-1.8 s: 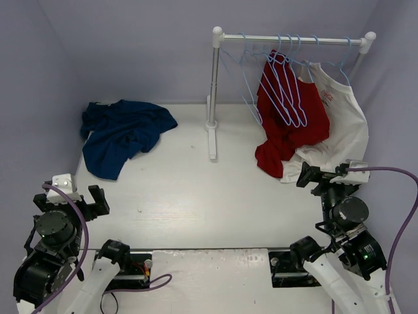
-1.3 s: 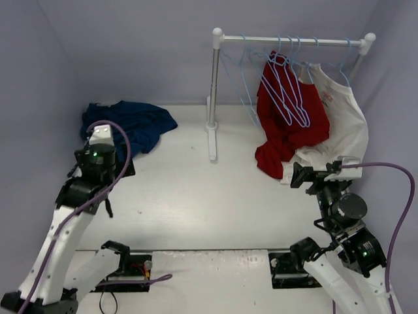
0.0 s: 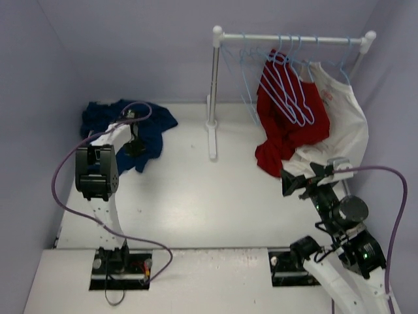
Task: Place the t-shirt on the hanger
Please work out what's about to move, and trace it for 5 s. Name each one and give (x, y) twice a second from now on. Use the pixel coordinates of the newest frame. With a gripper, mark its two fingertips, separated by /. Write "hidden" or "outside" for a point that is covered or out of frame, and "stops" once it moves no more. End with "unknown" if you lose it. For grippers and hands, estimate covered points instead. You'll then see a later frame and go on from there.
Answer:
dark blue t-shirt: (125, 135) (152, 171) (167, 191) (167, 191) (181, 199) (189, 205) (191, 207) (191, 207) (192, 212) (193, 215) (193, 215)
robot's left gripper: (138, 157)/(138, 157) (155, 196)/(172, 194) (152, 188)/(170, 185) (175, 181)/(180, 180) (207, 201)/(221, 201) (166, 176)/(184, 173) (157, 166)/(174, 163) (163, 178)/(164, 178) (158, 200)/(158, 200) (146, 178)/(161, 174) (157, 168)/(170, 171)
robot's right gripper: (281, 167)/(307, 162) (273, 159)/(299, 152) (255, 157)/(279, 148) (255, 165)/(277, 157) (254, 165)/(275, 157) (231, 164)/(250, 156) (203, 168)/(221, 161) (213, 171)/(215, 171) (232, 184)/(237, 184) (220, 167)/(231, 165) (213, 182)/(222, 176)

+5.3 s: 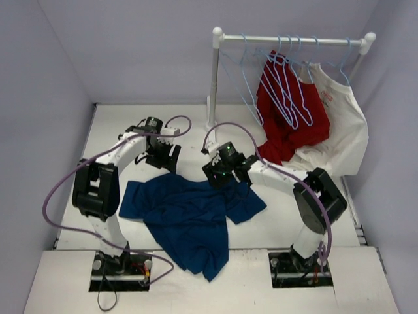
dark blue t-shirt: (193, 215) (193, 215) (191, 208) (185, 173) (178, 134) (178, 161) (178, 178) (181, 171) (193, 177) (195, 181) (195, 181)
robot's left gripper: (163, 168)/(175, 172) (165, 175)/(175, 179) (172, 174)/(172, 174) (144, 101)/(144, 101) (129, 66)/(129, 66) (140, 150)/(140, 150) (143, 134)/(143, 134) (142, 154)/(142, 154) (139, 190)/(149, 190) (134, 188)/(150, 185) (147, 182)/(162, 182)
robot's right gripper: (212, 184)/(220, 177) (210, 189)/(215, 183) (212, 184)/(212, 184) (211, 124)/(211, 124) (215, 77)/(215, 77) (218, 154)/(218, 154) (217, 136)/(217, 136) (218, 155)/(218, 155) (217, 196)/(219, 193) (218, 165)/(232, 155) (236, 126)/(253, 119)

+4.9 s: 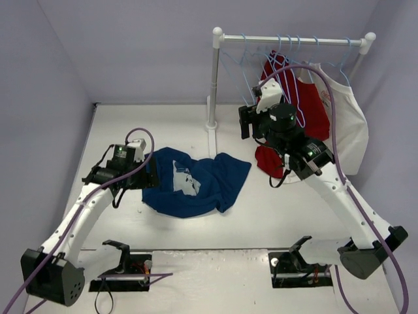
robot's left gripper: (142, 183)/(158, 182) (167, 180)/(179, 183) (179, 194)/(180, 195) (173, 205)/(174, 205) (169, 233)/(179, 234) (154, 211)/(170, 208) (151, 197)/(163, 193) (145, 166)/(159, 163) (112, 164)/(134, 160) (116, 178)/(137, 174) (119, 179)/(139, 175)
robot's right gripper: (241, 120)/(260, 113) (230, 172)/(242, 164) (233, 182)/(244, 174) (234, 182)/(246, 174) (228, 183)/(240, 175) (218, 186)/(229, 181) (212, 183)/(223, 179) (212, 170)/(223, 166) (240, 100)/(260, 93) (243, 105)/(258, 99) (246, 105)/(251, 103)

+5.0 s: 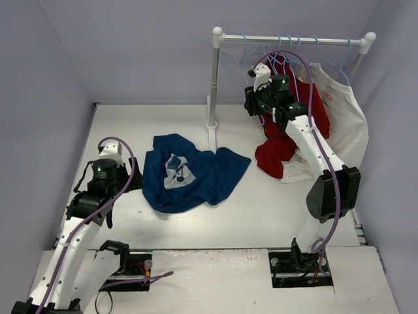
dark blue t-shirt: (192, 173) (192, 173) (192, 173) (192, 173) (192, 172) (190, 168) (187, 166) stops
light blue wire hanger: (242, 80) (242, 79) (254, 74) (254, 120) (234, 143) (229, 153) (226, 157) (223, 160) stops
robot's left gripper: (119, 179)/(139, 175) (122, 180)/(142, 177) (124, 180)/(144, 177) (131, 184)/(150, 181) (146, 186)/(157, 184) (158, 166)/(158, 166) (134, 161)/(148, 161) (134, 187)/(147, 185) (137, 188)/(150, 184) stops
robot's right gripper: (246, 105)/(251, 103) (251, 102)/(251, 102) (263, 100)/(263, 100) (263, 146)/(263, 146) (242, 171)/(242, 171) (241, 178)/(241, 178) (239, 181)/(239, 181) (236, 184)/(236, 184) stops

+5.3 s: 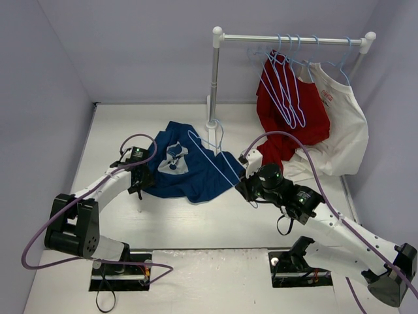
dark blue t-shirt: (187, 166) (187, 166) (187, 165) (187, 164) (187, 164) (186, 164) (186, 164) (179, 162) (169, 163) stops
light blue wire hanger: (222, 163) (219, 165) (206, 176) (192, 181) (188, 182) (185, 183) (182, 181) (175, 170) (174, 152) (179, 152) (180, 149)
robot's left gripper: (138, 189)/(147, 185) (143, 185)/(144, 185) (142, 170)/(142, 170) (141, 166)/(141, 166) (138, 171)/(138, 171) (137, 170)/(137, 170) (140, 167)/(140, 167) (141, 144)/(141, 144) (146, 127)/(146, 127) (138, 134)/(138, 134) (136, 133)/(136, 133)
robot's right gripper: (236, 186)/(236, 186) (235, 187)/(235, 187) (224, 200)/(224, 200) (216, 202)/(216, 202) (212, 203)/(212, 203) (211, 204)/(211, 204) (206, 203)/(206, 203) (199, 194)/(199, 194) (200, 169)/(200, 169) (202, 169)/(202, 169) (210, 172)/(210, 172)

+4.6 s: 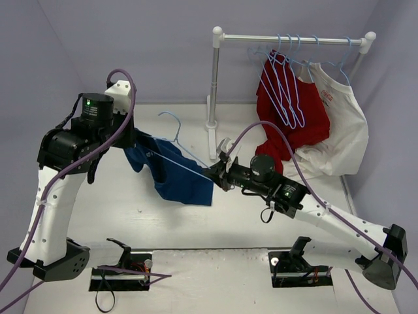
dark blue t-shirt: (169, 166) (169, 164) (168, 162) (170, 159) (174, 156) (174, 156) (172, 157) (166, 160) (158, 165) (151, 173) (153, 179)
light blue wire hanger: (180, 152) (180, 149) (180, 145) (179, 138) (178, 130) (178, 131) (177, 137) (174, 145) (172, 154) (169, 161) (164, 156)
robot's left gripper: (136, 134)/(136, 134) (137, 133)/(137, 133) (153, 124)/(153, 124) (168, 113)/(168, 113) (177, 119)/(177, 119) (160, 114)/(176, 126) (134, 120)/(149, 134) (141, 122)/(151, 139) (151, 135)/(154, 141) (153, 151)/(153, 151) (146, 152)/(146, 152)
robot's right gripper: (204, 171)/(204, 171) (209, 172)/(209, 172) (203, 168)/(203, 168) (198, 151)/(198, 151) (198, 151)/(198, 151) (200, 154)/(200, 154) (200, 158)/(200, 158) (198, 165)/(198, 165) (198, 170)/(198, 170) (198, 171)/(199, 168) (207, 157)/(220, 145)

